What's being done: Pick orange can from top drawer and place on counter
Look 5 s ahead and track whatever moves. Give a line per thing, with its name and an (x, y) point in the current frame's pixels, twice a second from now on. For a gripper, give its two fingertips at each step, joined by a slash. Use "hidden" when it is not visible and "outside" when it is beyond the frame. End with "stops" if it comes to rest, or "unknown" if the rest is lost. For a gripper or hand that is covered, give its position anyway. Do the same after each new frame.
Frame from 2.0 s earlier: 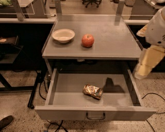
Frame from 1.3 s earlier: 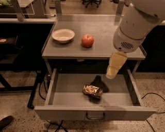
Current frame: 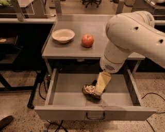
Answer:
robot gripper: (98, 93)/(110, 60) (93, 94)/(104, 66) (90, 97)/(101, 71) (88, 100)/(98, 75) (87, 100)/(97, 77) (88, 101)/(97, 78) (88, 103)/(98, 80) (88, 104)/(98, 82) (89, 103)/(98, 83) (91, 99)/(96, 87) (92, 97)/(96, 88)

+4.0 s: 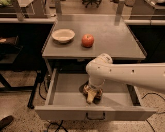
orange can: (93, 92) (93, 91) (94, 91) (101, 87) (108, 84) (114, 81) (123, 77) (134, 70) (130, 69) (131, 58) (135, 51)
robot gripper: (89, 103)/(98, 83) (91, 99)/(96, 87) (92, 97)/(96, 88) (98, 93)/(104, 85) (104, 90)/(110, 82) (111, 87)/(117, 79) (119, 83)/(126, 75) (128, 76)/(136, 68) (125, 75)/(133, 67) (126, 65)/(134, 56) (129, 57)/(137, 49)

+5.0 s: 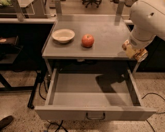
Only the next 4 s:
orange can: (135, 51) (129, 46) (123, 41) (121, 41) (119, 43) stops
robot gripper: (129, 57)/(137, 49) (124, 52)/(131, 44) (118, 47)/(125, 39) (116, 47)/(123, 39) (115, 49)/(122, 41) (115, 49)/(122, 41) (115, 49)/(122, 41) (114, 50)/(124, 40) (109, 53)/(128, 35)

